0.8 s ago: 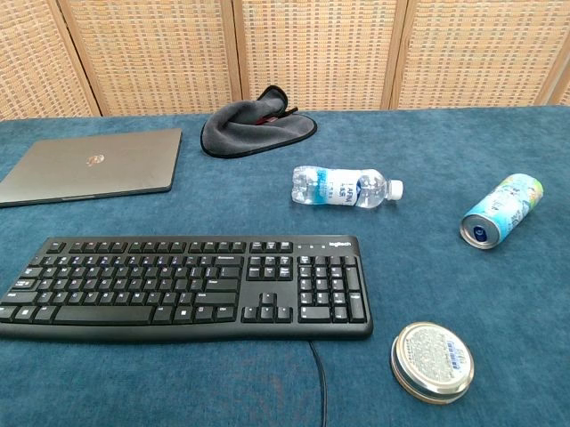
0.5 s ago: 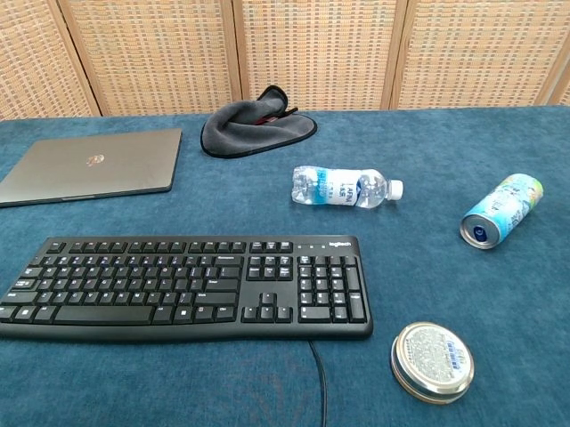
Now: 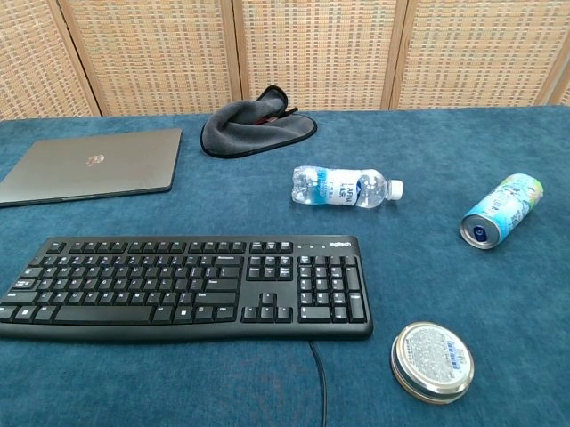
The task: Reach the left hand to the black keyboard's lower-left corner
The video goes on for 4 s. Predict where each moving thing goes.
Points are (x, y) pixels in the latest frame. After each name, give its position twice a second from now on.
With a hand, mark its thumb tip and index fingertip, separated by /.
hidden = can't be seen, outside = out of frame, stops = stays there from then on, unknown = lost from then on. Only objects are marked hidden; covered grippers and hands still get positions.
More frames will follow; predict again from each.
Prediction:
left robot hand: outside outside outside (0, 262)/(32, 229) (0, 276)/(55, 253) (3, 283)/(68, 267) (9, 286)/(73, 272) (13, 283)/(77, 269) (4, 241)/(65, 186)

